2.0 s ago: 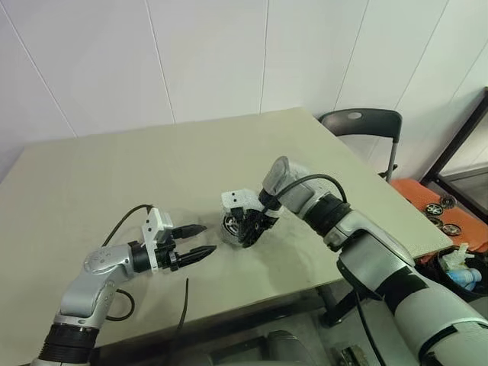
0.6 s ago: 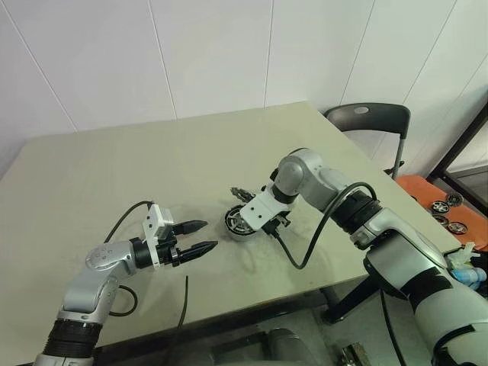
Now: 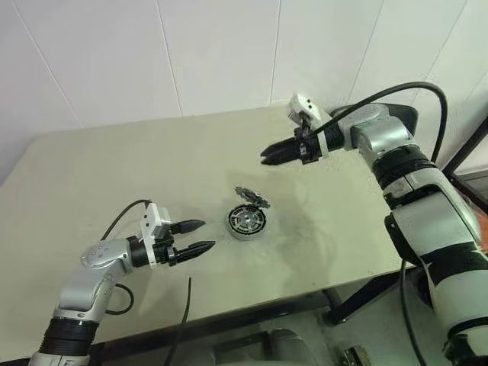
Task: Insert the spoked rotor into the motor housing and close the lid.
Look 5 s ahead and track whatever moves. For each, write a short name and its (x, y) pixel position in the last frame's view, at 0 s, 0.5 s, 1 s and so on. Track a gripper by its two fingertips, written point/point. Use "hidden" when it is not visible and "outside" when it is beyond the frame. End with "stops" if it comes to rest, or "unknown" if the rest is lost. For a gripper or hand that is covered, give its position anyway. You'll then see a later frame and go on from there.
round gray motor lid: (252, 197) (252, 197) (250, 202) (248, 209) (246, 216) stops
right gripper: (260, 155)/(261, 162) (260, 175)/(260, 178) (252, 190)/(252, 192) (243, 198)/(243, 200) (234, 206)/(234, 208) (234, 193)/(234, 196) (237, 169)/(236, 172) (243, 201)/(243, 221) (253, 201)/(247, 220) (249, 206)/(243, 230) (245, 206)/(240, 231)

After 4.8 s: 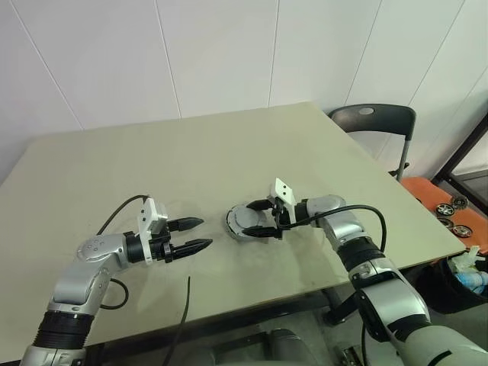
left gripper: (204, 220)/(213, 241) (204, 221)/(213, 241) (189, 210)/(200, 231) (185, 212)/(195, 232) (185, 212)/(196, 233) (187, 212)/(197, 233) (187, 213)/(197, 233) (188, 212)/(198, 233) (190, 212)/(200, 233) (191, 215)/(202, 234) (192, 217)/(203, 237)
right gripper: (246, 206)/(242, 232) (243, 205)/(236, 230) (243, 204)/(236, 227) (243, 205)/(236, 226) (241, 204)/(233, 221) (241, 204)/(233, 221) (243, 206)/(237, 224) (244, 208)/(240, 226) (244, 209)/(241, 228) (243, 209)/(240, 229) (239, 209)/(235, 230)

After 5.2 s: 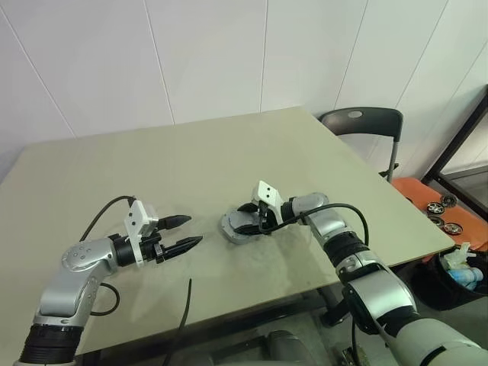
left gripper: (192, 217)/(204, 237) (194, 217)/(204, 236) (194, 217)/(205, 236) (194, 217)/(205, 236) (193, 216)/(204, 235) (193, 218)/(205, 238) (194, 217)/(206, 237) (194, 217)/(206, 236) (195, 217)/(207, 236) (210, 200)/(223, 215) (237, 196)/(240, 200)

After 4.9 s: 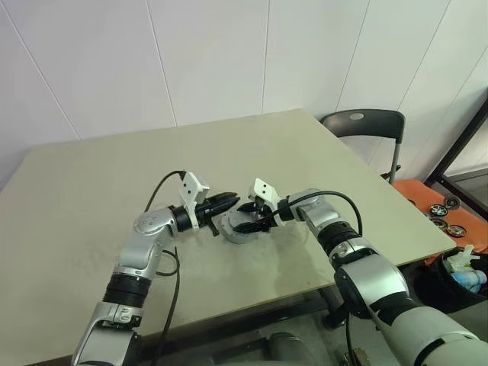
round gray motor housing: (240, 226) (241, 226) (242, 226) (242, 226) (243, 226) (243, 226) (245, 226) (248, 226) stops
round gray motor lid: (240, 221) (241, 221) (242, 221) (242, 221) (243, 222) (243, 222) (245, 222) (248, 222) stops
left gripper: (237, 194)/(240, 197) (235, 204)/(238, 208) (242, 211)/(245, 215) (244, 212)/(247, 217) (243, 214)/(246, 220) (244, 214)/(247, 220) (246, 214)/(249, 219) (250, 212)/(253, 218) (250, 211)/(252, 217) (243, 216)/(245, 222) (237, 221)/(239, 227)
right gripper: (236, 210)/(233, 229) (237, 210)/(233, 229) (238, 210)/(234, 229) (238, 210)/(234, 229) (238, 210)/(234, 230) (239, 210)/(234, 230) (242, 210)/(238, 231) (258, 207)/(254, 227) (278, 197)/(272, 213) (271, 209)/(267, 217) (265, 220)/(261, 222)

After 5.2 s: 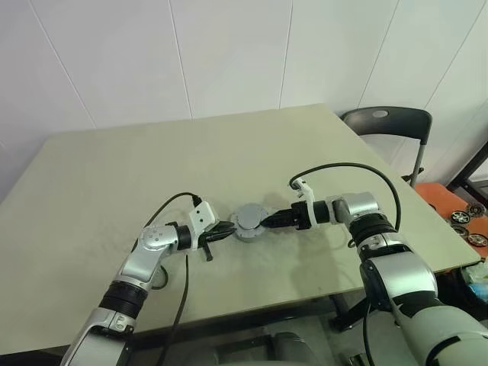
round gray motor housing: (250, 223) (240, 222) (238, 221) (237, 220) (236, 219) (229, 219) (229, 220) (229, 220) (228, 212) (226, 202) (224, 194)
round gray motor lid: (250, 220) (240, 217) (238, 217) (237, 217) (236, 216) (229, 217) (229, 217) (229, 218) (228, 209) (226, 198) (224, 190)
left gripper: (234, 223)/(236, 230) (230, 223)/(231, 228) (228, 223)/(230, 229) (229, 225)/(230, 230) (224, 220)/(226, 224) (213, 156)/(216, 159) (196, 173)/(200, 177) (181, 197)/(185, 201) (177, 198)/(180, 201) (172, 201)/(175, 204) (169, 201)/(172, 201)
right gripper: (262, 225)/(259, 223) (252, 220)/(249, 219) (251, 219)/(249, 217) (250, 215)/(247, 212) (249, 214)/(246, 210) (242, 213)/(239, 209) (243, 213)/(240, 209) (244, 213)/(241, 210) (244, 208)/(241, 202) (244, 201)/(241, 193) (243, 195)/(240, 186)

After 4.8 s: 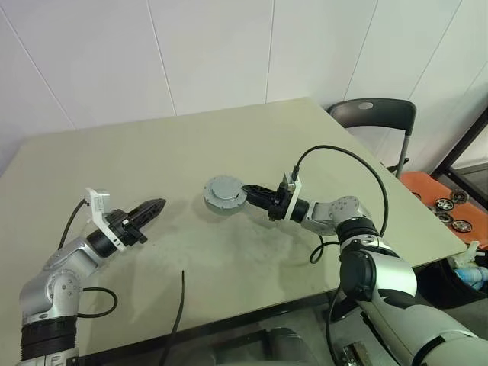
round gray motor housing: (225, 196) (223, 192) (222, 190) (223, 192) (226, 193) (228, 192) (229, 193) (229, 193) (228, 193) (229, 195) (238, 197)
round gray motor lid: (225, 191) (223, 187) (222, 186) (223, 188) (226, 189) (228, 189) (229, 191) (229, 191) (228, 191) (230, 193) (239, 196)
left gripper: (162, 199)/(166, 201) (178, 204)/(180, 202) (190, 208)/(193, 199) (207, 205)/(210, 193) (219, 202)/(223, 189) (230, 194)/(236, 179) (229, 193)/(234, 180) (227, 192)/(231, 179) (225, 190)/(228, 179) (225, 191)/(228, 182) (230, 190)/(234, 185)
right gripper: (244, 197)/(241, 188) (242, 192)/(239, 183) (241, 191)/(238, 181) (242, 191)/(239, 180) (245, 191)/(242, 179) (246, 190)/(242, 178) (246, 190)/(242, 178) (245, 189)/(241, 177) (243, 189)/(239, 176) stops

